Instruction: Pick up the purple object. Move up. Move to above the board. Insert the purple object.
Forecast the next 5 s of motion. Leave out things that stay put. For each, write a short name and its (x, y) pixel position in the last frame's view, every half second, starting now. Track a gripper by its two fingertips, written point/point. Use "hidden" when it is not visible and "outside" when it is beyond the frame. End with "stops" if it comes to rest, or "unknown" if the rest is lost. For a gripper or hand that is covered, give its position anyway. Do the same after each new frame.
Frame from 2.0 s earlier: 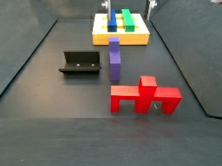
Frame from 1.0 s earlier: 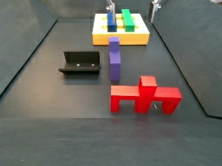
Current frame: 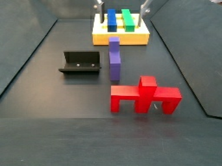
gripper: (103, 21)/(137, 24) (104, 25)/(132, 31) (107, 24)/(129, 33) (108, 26)/(122, 36) (109, 34)/(113, 46) (112, 37)/(112, 49) (111, 40)/(113, 52) (111, 40)/(113, 52) (113, 43)/(113, 48) (114, 43)/(115, 48) (114, 43)/(115, 48)

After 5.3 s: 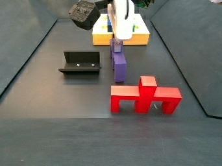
purple three-legged block: (118, 59) (121, 34) (123, 8) hidden hidden hidden hidden hidden hidden (121, 1) (121, 2)
gripper: (114, 44)/(116, 50) (115, 21)/(116, 25) outside outside outside outside outside outside outside outside outside

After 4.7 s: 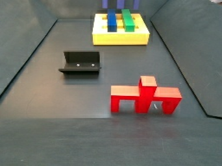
purple three-legged block: (121, 1) (120, 3) (120, 2) (119, 2) (120, 5) (120, 8) stops
gripper: outside outside outside outside outside (116, 1)/(124, 1) (115, 1)/(123, 1) stops

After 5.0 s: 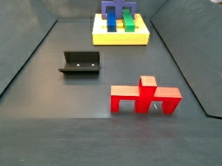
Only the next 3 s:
gripper: outside (114, 0)/(122, 0) (116, 1)/(124, 1) (115, 1)/(124, 1) (115, 1)/(123, 1) (115, 1)/(123, 1) (115, 6)/(123, 7)

